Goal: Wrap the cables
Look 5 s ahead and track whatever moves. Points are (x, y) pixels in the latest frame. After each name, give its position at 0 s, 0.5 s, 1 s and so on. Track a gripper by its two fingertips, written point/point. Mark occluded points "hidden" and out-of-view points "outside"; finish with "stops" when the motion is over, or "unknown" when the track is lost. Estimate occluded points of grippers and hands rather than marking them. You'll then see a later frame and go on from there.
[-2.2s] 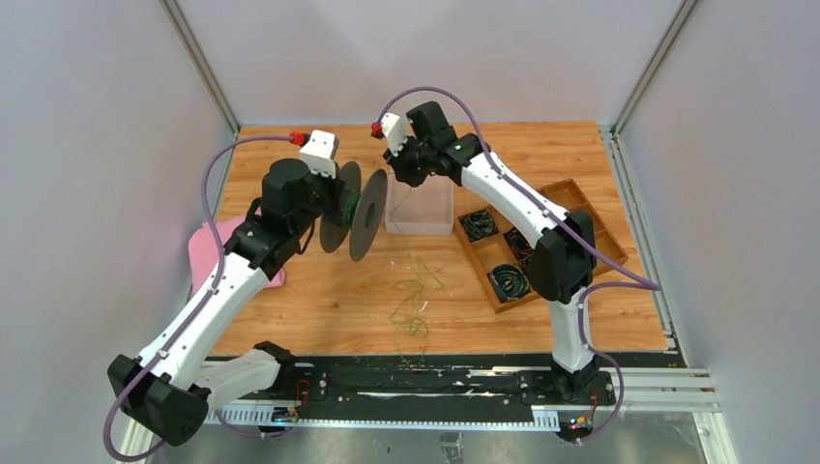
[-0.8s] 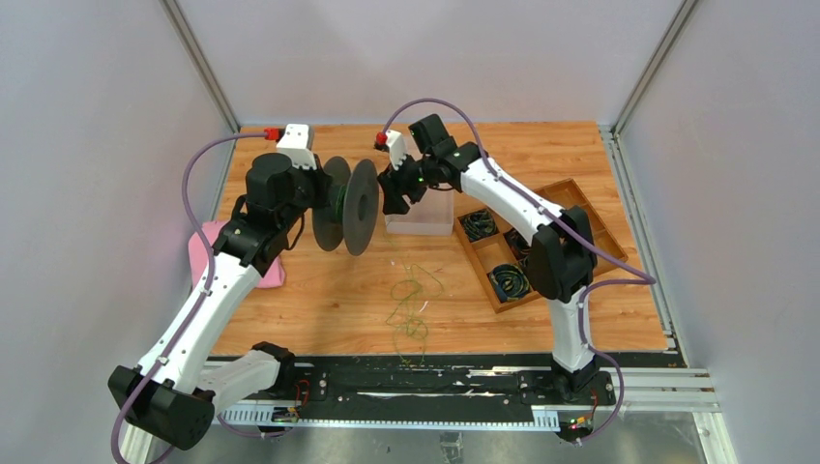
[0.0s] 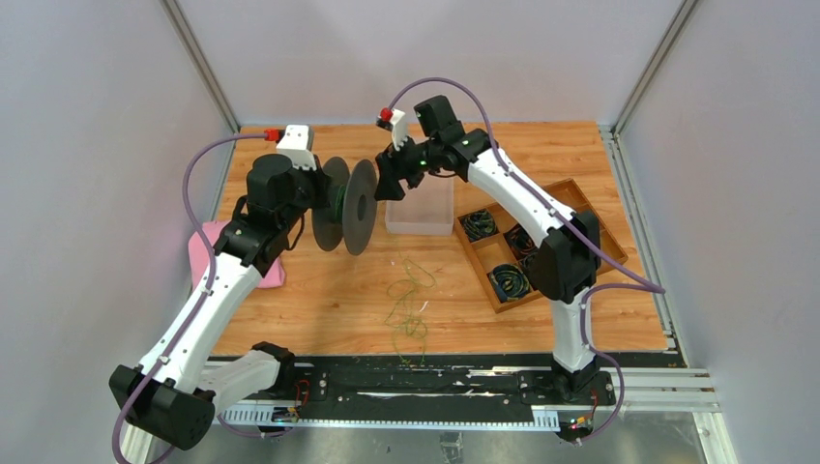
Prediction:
black spool with green core: (346, 205) (346, 205) (343, 204) (343, 204) (340, 199) (332, 185) (327, 177) (322, 170) (323, 171) (322, 176) (329, 186)
thin green wire: (409, 302) (409, 302) (409, 302) (409, 302) (409, 304) (409, 307) (408, 320) (395, 331) (383, 334) (384, 326) (388, 306)
robot's left gripper: (328, 176)/(329, 176) (328, 176)/(329, 176) (326, 176)/(327, 176) (325, 175)/(327, 175) (322, 174)/(323, 174) (309, 158)/(311, 158) (303, 150)/(304, 150) (297, 145)/(298, 145) (301, 148)/(303, 148) (299, 151)/(301, 151) (311, 163)/(313, 164)
robot's right gripper: (376, 196)/(390, 180) (384, 187)/(399, 169) (398, 230)/(408, 217) (386, 249)/(394, 239) (387, 257)/(388, 257) (392, 275)/(392, 275) (385, 300)/(385, 300) (367, 316)/(367, 316) (351, 301)/(351, 301) (353, 283)/(353, 283) (360, 241)/(360, 240)

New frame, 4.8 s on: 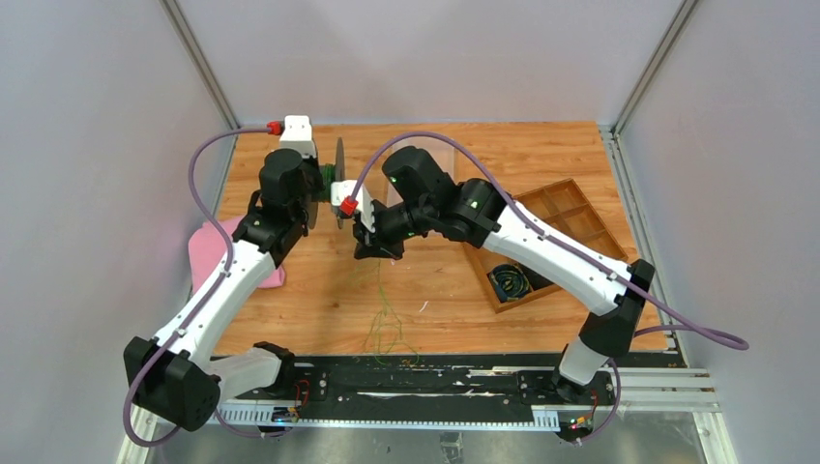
black spool with green core: (327, 182) (334, 196) (339, 207) (346, 212) (350, 218) (347, 214) (344, 209) (339, 200) (331, 194) (325, 189) (322, 185)
thin green wire: (384, 317) (395, 285) (407, 246) (414, 222) (415, 219) (414, 226) (416, 241) (415, 262) (415, 266) (415, 269) (415, 277)
robot's left gripper: (307, 158)/(308, 158) (319, 170)/(321, 170) (329, 180)/(331, 180) (337, 184)/(338, 185) (342, 190)/(343, 190) (333, 186)/(334, 186) (328, 179)/(329, 179) (320, 172)/(322, 172) (312, 165)/(313, 164) (303, 161)/(304, 161) (299, 160)/(300, 160)
robot's right gripper: (355, 256)/(355, 256) (367, 206)/(368, 206) (380, 167)/(380, 167) (397, 151)/(397, 151) (400, 154)/(400, 154) (395, 171)/(395, 170) (387, 191)/(388, 191) (392, 213)/(393, 211) (395, 218)/(397, 215) (398, 227)/(399, 224) (395, 244)/(395, 244)

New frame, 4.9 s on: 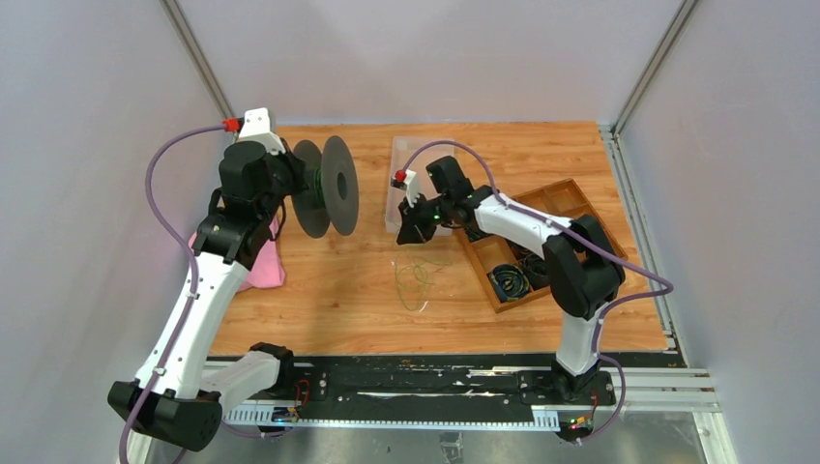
black spool with green core: (323, 186) (320, 181) (320, 181) (320, 182) (324, 198) (329, 209) (331, 214) (333, 219) (337, 223) (342, 226) (345, 218)
thin green wire: (415, 277) (409, 277) (399, 280) (388, 282) (379, 264) (385, 248) (392, 231) (394, 231) (395, 237) (395, 245) (400, 250)
robot's left gripper: (300, 160)/(301, 160) (295, 155)/(297, 155) (291, 148)/(292, 148) (298, 157)/(299, 157) (307, 172)/(308, 171) (317, 183)/(319, 184) (319, 187)/(321, 187) (322, 193)/(323, 193) (328, 195)/(329, 196) (331, 197)/(333, 198) (333, 186)/(334, 186)
robot's right gripper: (397, 242)/(397, 241) (376, 261)/(376, 261) (358, 280)/(358, 280) (345, 263)/(345, 263) (346, 230)/(346, 230) (357, 195)/(357, 195) (370, 172)/(370, 172) (372, 164)/(372, 164) (376, 161)/(376, 160) (387, 160)/(387, 159) (397, 182)/(398, 180)

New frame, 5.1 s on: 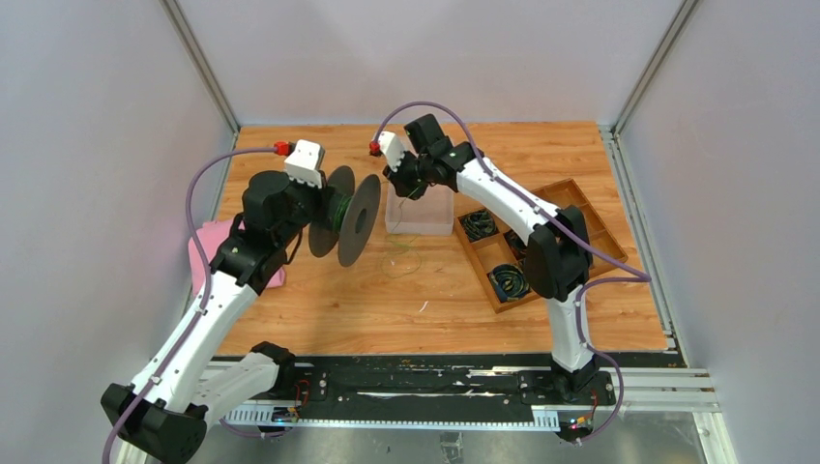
black spool with green core: (346, 215) (343, 213) (336, 205) (326, 190) (320, 183) (316, 178) (309, 173) (310, 175) (310, 185) (317, 195) (322, 202)
thin green wire: (401, 251) (401, 254) (398, 259) (398, 266) (432, 298) (438, 306) (435, 329) (404, 328) (404, 311) (405, 269) (414, 229)
robot's left gripper: (332, 186)/(334, 186) (329, 183)/(330, 183) (318, 177)/(319, 177) (303, 163)/(304, 163) (296, 159)/(297, 158) (291, 155)/(292, 155) (283, 149)/(285, 149) (285, 152)/(287, 152) (289, 161)/(291, 161) (298, 168)/(299, 168) (306, 178)/(307, 178)
robot's right gripper: (399, 194)/(400, 190) (405, 210)/(407, 206) (407, 232)/(408, 231) (412, 235)/(413, 232) (421, 250)/(422, 248) (407, 284)/(407, 284) (386, 312)/(386, 312) (366, 303)/(366, 303) (358, 250)/(358, 250) (363, 191)/(363, 191) (364, 155)/(364, 155)

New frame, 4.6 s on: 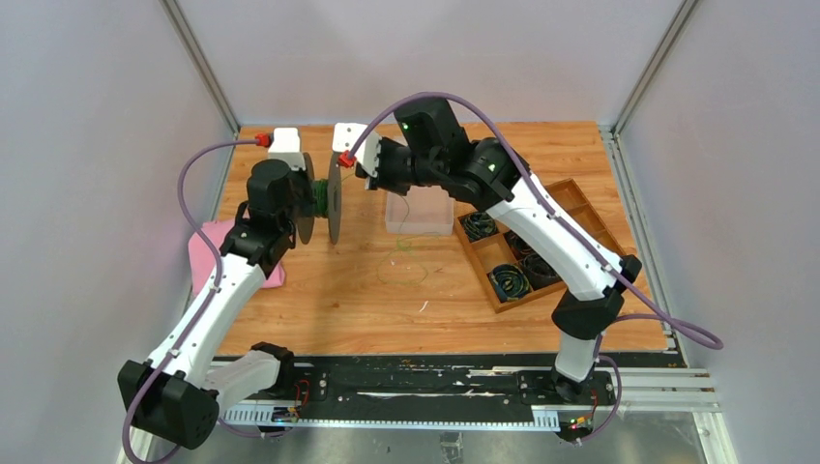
black spool with green core: (319, 197) (323, 204) (327, 209) (330, 214) (334, 218) (338, 219) (341, 214) (342, 210) (336, 205) (332, 200) (326, 193)
thin green wire: (405, 256) (418, 218) (416, 203) (415, 198) (413, 198) (417, 204) (428, 219) (430, 231) (419, 224) (406, 231) (388, 246)
robot's left gripper: (302, 172)/(303, 172) (307, 178)/(308, 178) (309, 182)/(311, 182) (317, 188)/(318, 188) (321, 192)/(322, 192) (325, 193)/(326, 193) (324, 186)/(326, 186) (324, 182)/(326, 182) (315, 177)/(316, 177) (311, 173)/(312, 173) (302, 166)/(303, 166)
robot's right gripper: (364, 175)/(364, 175) (366, 148)/(366, 148) (374, 130)/(374, 130) (377, 125)/(377, 125) (381, 124)/(381, 124) (385, 142)/(385, 142) (403, 173)/(403, 173) (403, 199)/(403, 199) (395, 225)/(395, 225) (380, 243)/(380, 243) (364, 257)/(364, 256)

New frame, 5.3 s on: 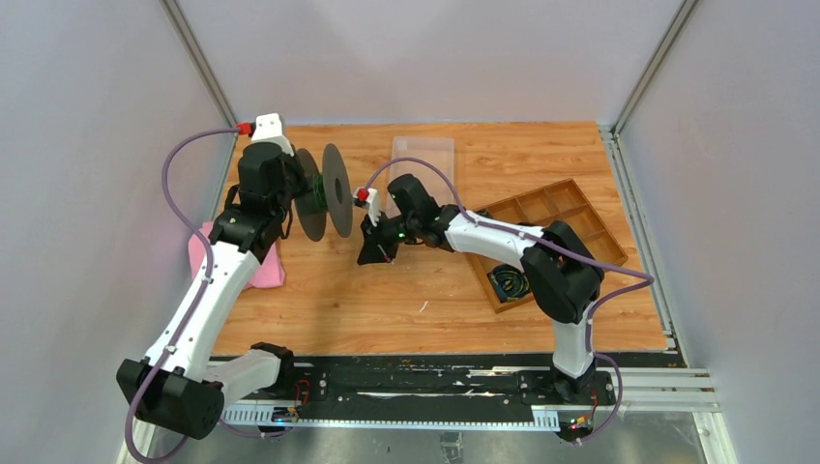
black spool with green core: (323, 192) (320, 192) (324, 196) (326, 200) (325, 210) (325, 220) (327, 225) (328, 218) stops
thin green wire: (383, 254) (380, 280) (363, 271) (350, 257) (352, 247) (356, 280) (348, 304) (342, 305) (346, 296) stops
robot's left gripper: (298, 167)/(300, 166) (296, 166)/(297, 165) (301, 172)/(302, 172) (306, 176)/(308, 176) (306, 184)/(308, 184) (311, 191)/(312, 191) (317, 197)/(318, 197) (312, 189)/(314, 190) stops
robot's right gripper: (358, 263)/(358, 263) (348, 276)/(348, 276) (339, 258)/(339, 258) (337, 235)/(337, 235) (337, 223)/(337, 223) (346, 194)/(346, 194) (356, 180)/(356, 179) (374, 246)/(378, 239) (370, 282)/(374, 272) (361, 300)/(364, 289) (361, 297)/(363, 285)

